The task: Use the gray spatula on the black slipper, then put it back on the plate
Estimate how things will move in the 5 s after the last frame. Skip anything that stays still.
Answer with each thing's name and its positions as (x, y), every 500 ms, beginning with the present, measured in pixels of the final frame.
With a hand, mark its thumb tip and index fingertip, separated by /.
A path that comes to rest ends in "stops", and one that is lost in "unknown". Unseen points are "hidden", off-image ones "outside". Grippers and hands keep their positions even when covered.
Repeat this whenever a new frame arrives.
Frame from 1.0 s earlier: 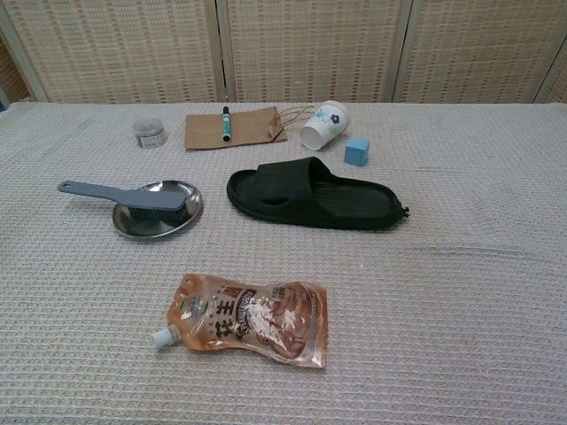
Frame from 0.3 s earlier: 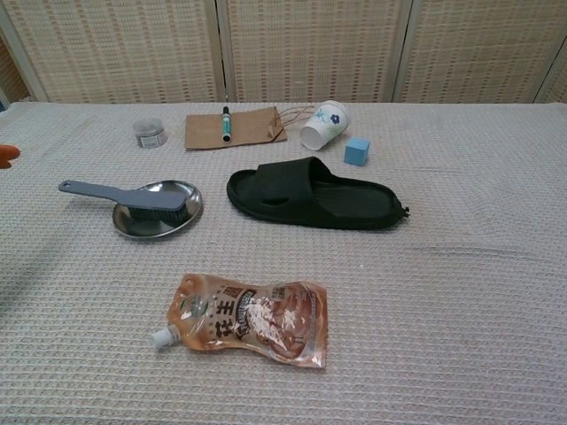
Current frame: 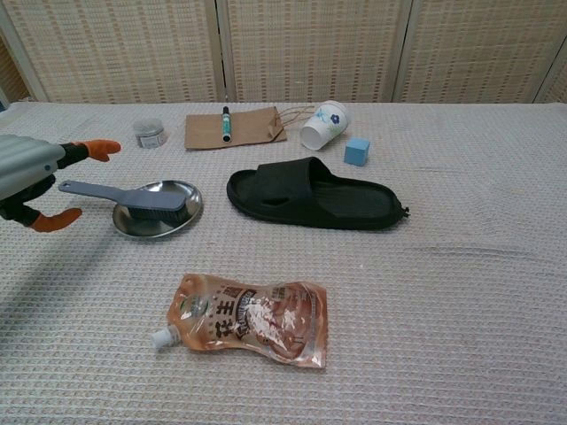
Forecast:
gray brush with handle: (133, 200) (133, 200) (133, 200) (130, 202) (127, 202) (122, 188) (128, 152) (173, 139) (229, 161) (268, 165) (275, 158)
left robot hand: (81, 211)/(120, 147) (135, 210)/(170, 165) (147, 214)/(177, 183) (144, 216)/(167, 191) (144, 215)/(163, 193) (139, 198)/(156, 178) (144, 161)/(160, 140) (186, 148)/(200, 126) (237, 169)/(250, 150) (274, 174)/(288, 154) (280, 167)/(292, 146)
right robot hand: outside outside outside outside outside outside (462, 227)/(397, 176) (435, 236)/(376, 200) (422, 243)/(367, 209) stops

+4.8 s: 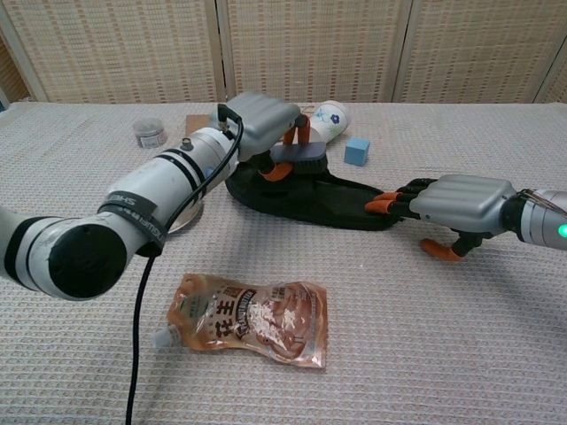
gray brush with handle: (285, 157) (260, 159) (276, 166) (295, 171) (274, 171) (263, 172) (276, 174) (233, 166) (169, 172) (134, 188) (137, 196)
left robot hand: (291, 166)/(303, 145) (264, 168)/(276, 147) (283, 179)/(294, 153) (300, 183)/(315, 159) (282, 184)/(297, 158) (271, 186)/(288, 159) (283, 189)/(301, 161) (243, 180)/(264, 153) (183, 187)/(204, 162) (150, 204)/(175, 178) (154, 213)/(196, 175)
right robot hand: (420, 243)/(365, 207) (423, 242)/(367, 206) (424, 243)/(369, 207) (430, 243)/(372, 207) (432, 241)/(374, 206) (434, 239)/(375, 205) (434, 239)/(377, 205) (434, 239)/(377, 206) (433, 239)/(375, 202) (446, 230)/(378, 177) (461, 216)/(386, 143)

